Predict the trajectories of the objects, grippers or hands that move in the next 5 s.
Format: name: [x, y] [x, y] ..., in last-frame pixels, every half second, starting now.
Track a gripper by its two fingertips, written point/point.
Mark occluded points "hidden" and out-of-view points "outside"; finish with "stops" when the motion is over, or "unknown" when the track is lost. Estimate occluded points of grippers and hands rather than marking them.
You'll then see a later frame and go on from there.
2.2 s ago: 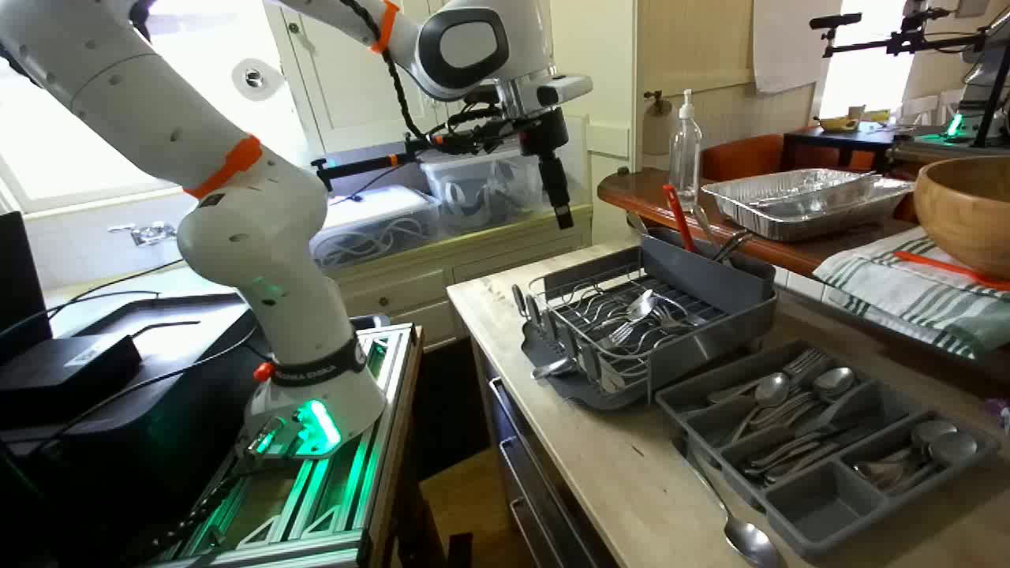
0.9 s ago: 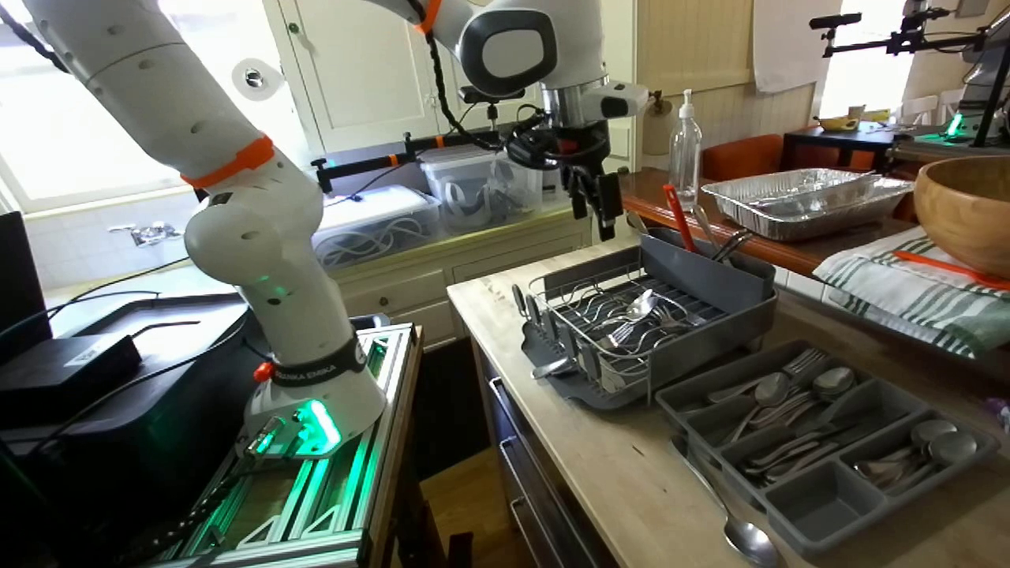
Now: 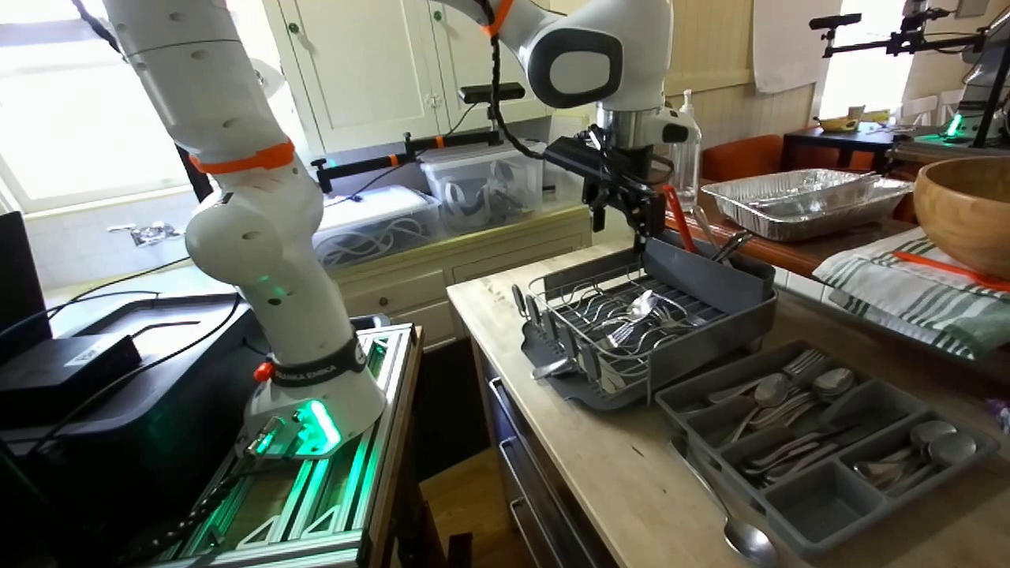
silver spoon: [622, 312] [622, 312] [622, 312] [622, 312] [622, 312] [622, 312] [622, 312] [622, 312] [630, 315] [656, 307] [688, 298]
gripper: [638, 253]/[600, 233] [634, 274]/[591, 249] [647, 286]/[605, 259] [674, 283]/[631, 257] [672, 301]/[630, 272] [672, 315]/[634, 286] [659, 310]/[637, 293] [658, 306]/[655, 304] [667, 307]/[664, 304] [705, 293]/[701, 291] [747, 283]/[743, 281]

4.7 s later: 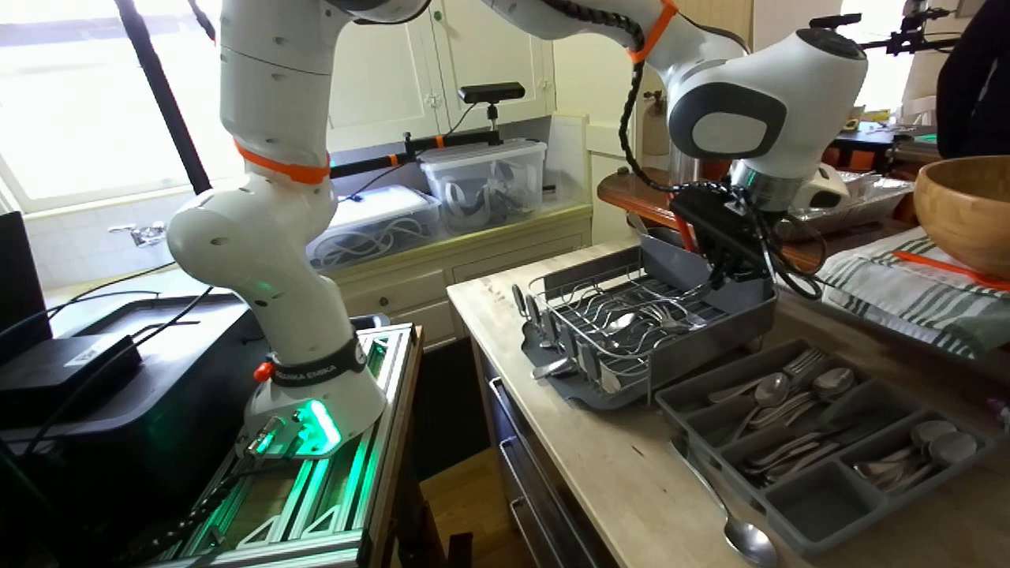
silver spoon: [666, 303] [699, 295] [696, 284] [687, 275] [684, 275] [715, 269] [746, 278] [780, 290] [802, 305] [785, 322] [767, 340]
gripper: [716, 289]/[713, 287] [760, 280]/[757, 278] [758, 273]/[754, 270] [753, 257]/[749, 254] [761, 260]/[756, 257] [791, 233]/[785, 231] [823, 230]/[817, 229] [847, 230]/[840, 230] [849, 251]/[842, 251] [800, 289]/[794, 289] [800, 281]/[795, 282]

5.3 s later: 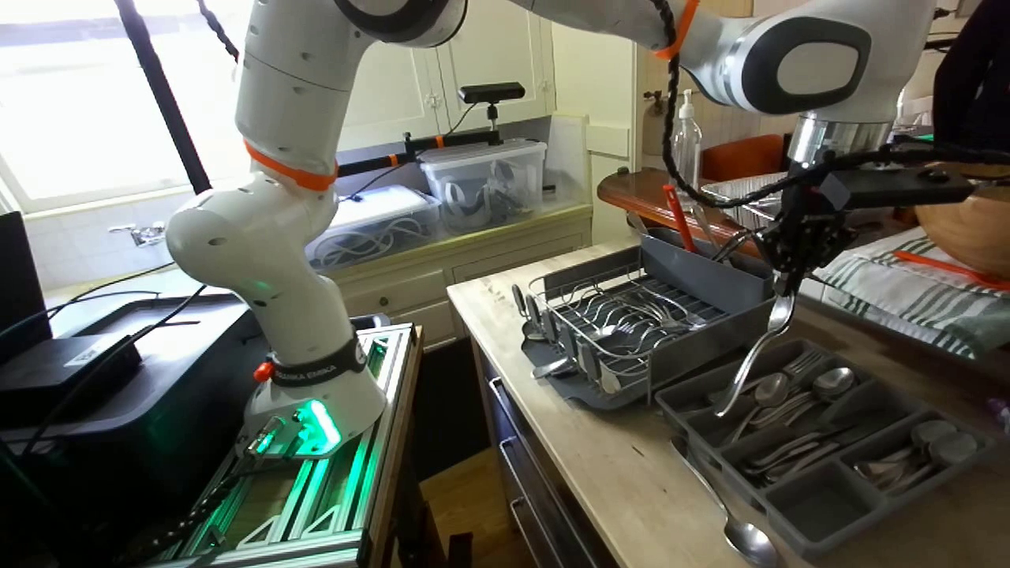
silver spoon: [756, 352] [754, 378] [757, 390] [763, 403] [768, 415] stops
gripper: [789, 295]/[785, 295] [784, 325]/[780, 325] [791, 340]/[786, 340] [807, 347]/[793, 347] [832, 345]/[780, 341] [824, 308]/[753, 298] [785, 286]/[715, 275] [794, 279]/[731, 274] [790, 260]/[745, 263] [787, 239]/[751, 242] [782, 243]/[747, 246]

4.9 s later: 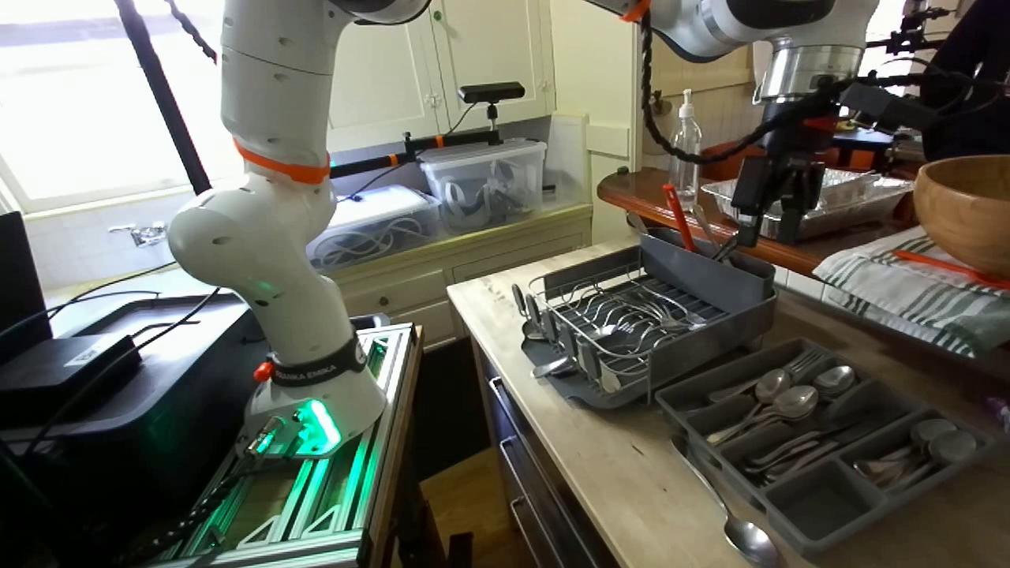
gripper: [786, 245]/[750, 248] [755, 243]/[713, 247] [725, 278]/[676, 287] [704, 285]/[669, 299] [704, 285]/[669, 300] [694, 287]/[652, 303] [694, 291]/[654, 312] [695, 293]/[656, 314] [692, 293]/[657, 313] [692, 294]/[655, 314] [689, 301]/[651, 322]

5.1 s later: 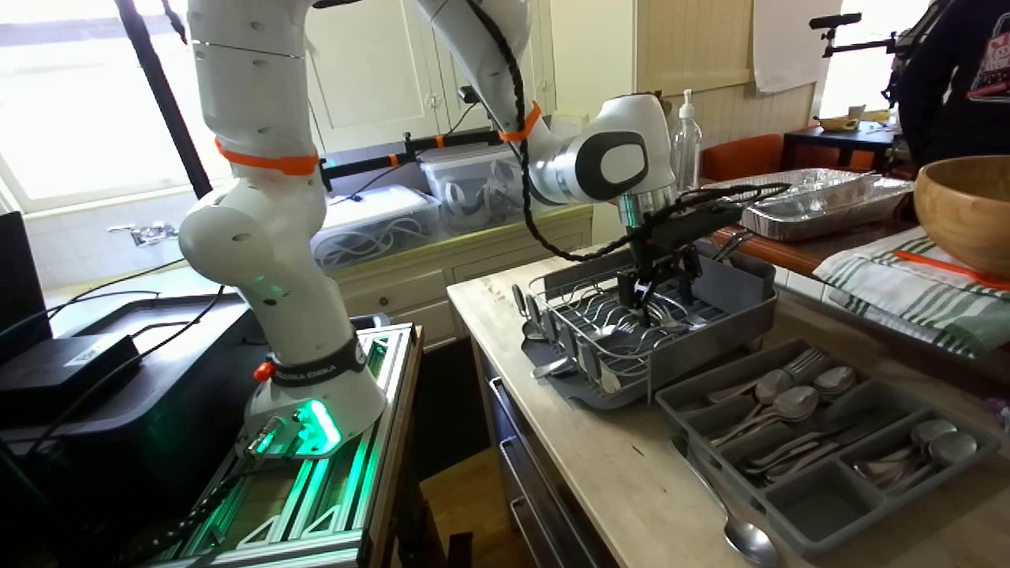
gripper: [686, 306]/[648, 326] [677, 319]/[640, 339] [678, 316]/[641, 335] [677, 325]/[644, 341] [688, 323]/[657, 339] [688, 331]/[655, 344] [682, 332]/[659, 339] [681, 331]/[674, 333] [684, 332]/[680, 333] [676, 330]/[672, 331] [694, 318]/[689, 320]

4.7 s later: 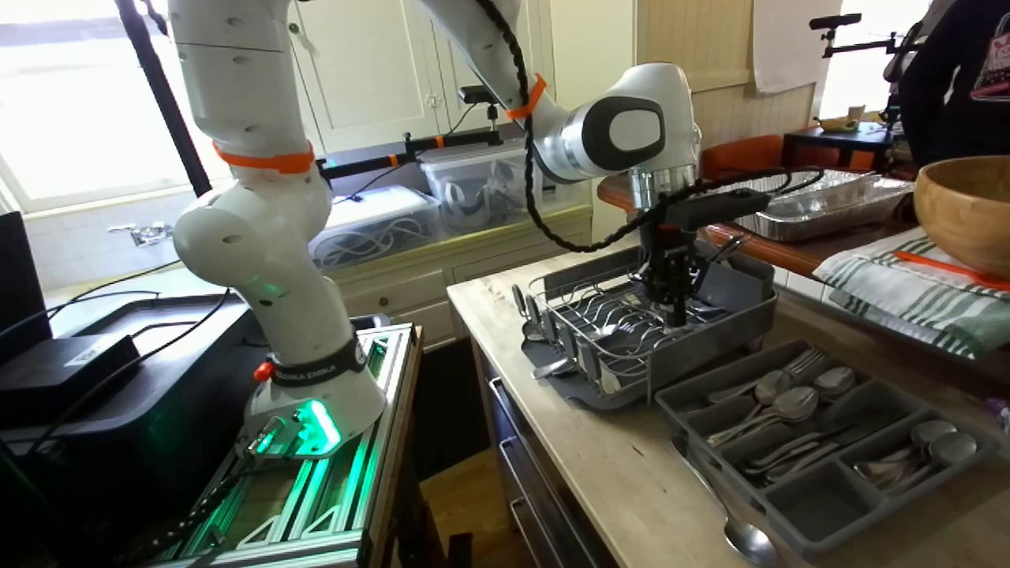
gripper: [680, 325]/[676, 326] [701, 318]/[697, 319] [691, 310]/[672, 318] [671, 294]/[632, 319] [675, 290]/[634, 318] [680, 301]/[642, 328] [690, 312]/[654, 338] [692, 325]/[663, 346] [690, 337]/[682, 343] [689, 335]/[685, 338] [686, 311]/[683, 313]

